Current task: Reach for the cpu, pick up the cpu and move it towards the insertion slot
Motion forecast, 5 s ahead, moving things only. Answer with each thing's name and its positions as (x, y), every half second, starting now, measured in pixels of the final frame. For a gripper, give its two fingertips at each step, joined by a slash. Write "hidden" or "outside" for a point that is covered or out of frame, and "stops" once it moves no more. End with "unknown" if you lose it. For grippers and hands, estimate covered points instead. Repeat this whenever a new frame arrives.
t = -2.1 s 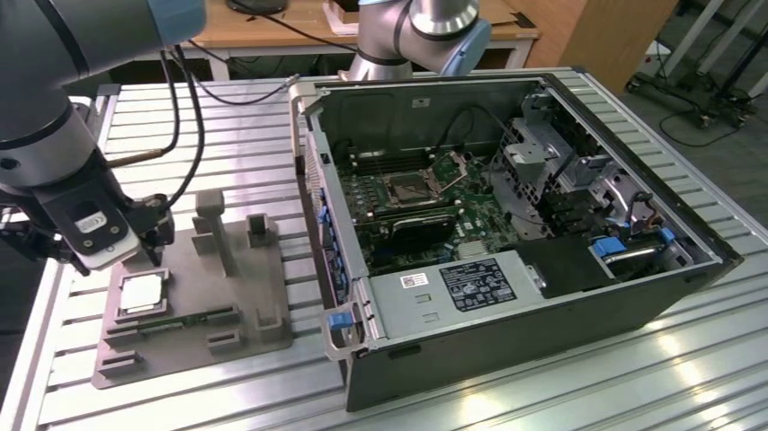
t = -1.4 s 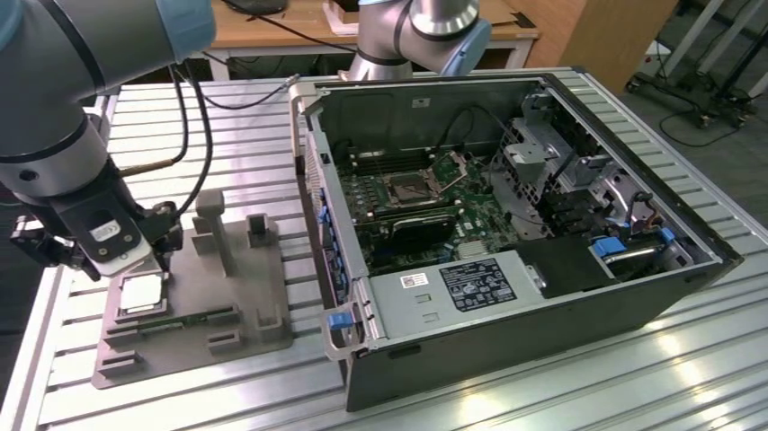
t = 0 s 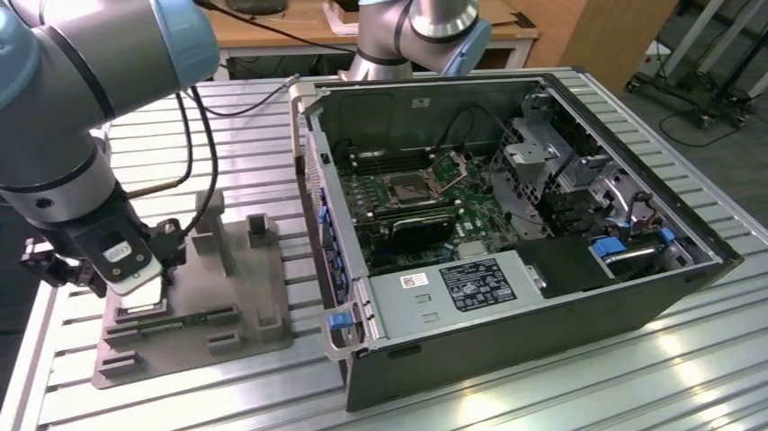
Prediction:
gripper: (166, 277)/(105, 289) (168, 281)/(108, 293) (166, 284)/(113, 295) (164, 286)/(116, 295) stops

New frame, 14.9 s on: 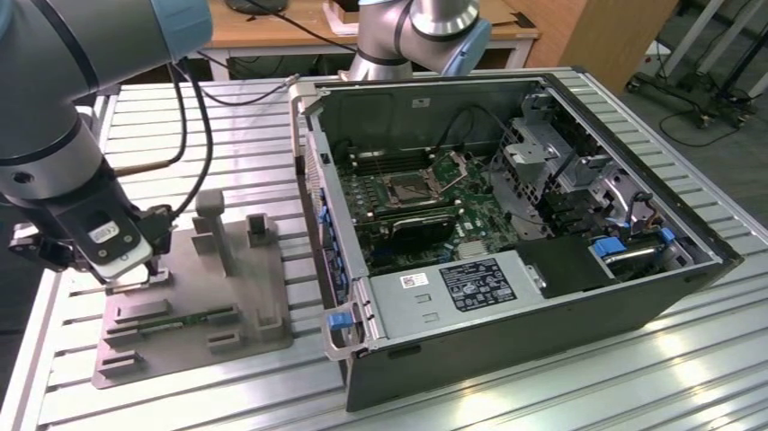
gripper: (150, 267)/(107, 274) (150, 265)/(107, 273) (149, 264)/(106, 271) (149, 263)/(105, 271) (148, 263)/(105, 270) (148, 262)/(104, 269) (147, 260)/(103, 267) (147, 260)/(103, 267) (146, 259)/(102, 266) stops

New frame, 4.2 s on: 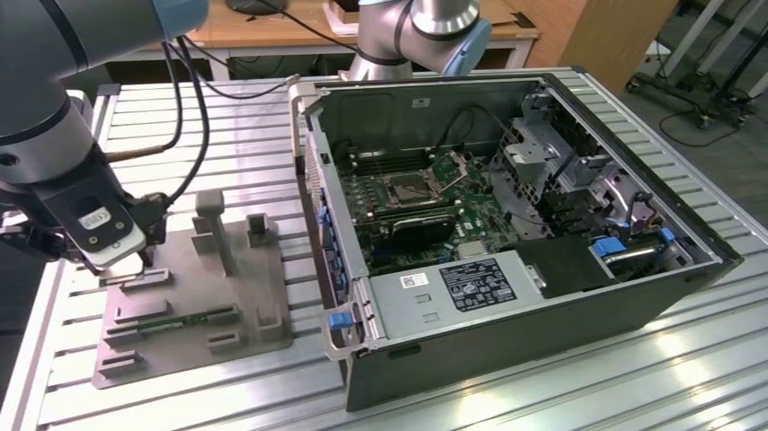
silver square CPU: (121, 262) (120, 261) (119, 259) (118, 257) (117, 256) (116, 255) (115, 254) (114, 252) stops
gripper: (146, 258)/(102, 265) (145, 255)/(100, 263) (143, 253)/(98, 260) (142, 251)/(97, 259) (142, 251)/(97, 258) (142, 251)/(97, 258) (141, 249)/(95, 256) stops

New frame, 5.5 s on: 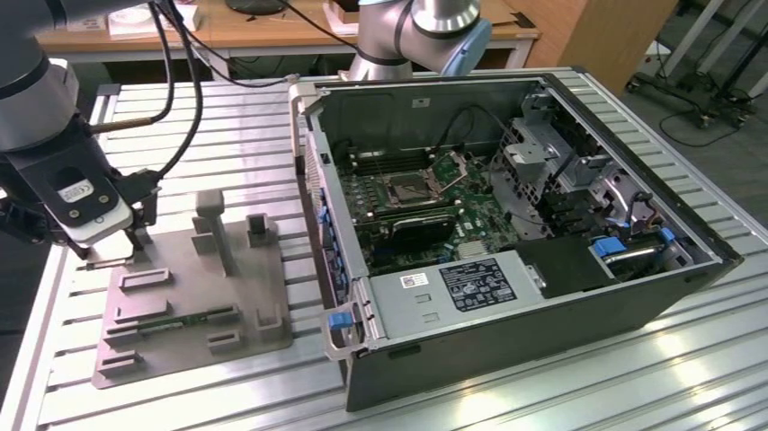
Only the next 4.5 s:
silver square CPU: (109, 245) (107, 242) (105, 240) (104, 239) (103, 238) (102, 237) (100, 234) (99, 232) stops
gripper: (137, 242)/(90, 249) (135, 238)/(88, 246) (134, 236)/(86, 243) (134, 235)/(86, 242) (133, 234)/(85, 242) (132, 233)/(84, 240) (131, 231)/(82, 238) (130, 229)/(81, 236) stops

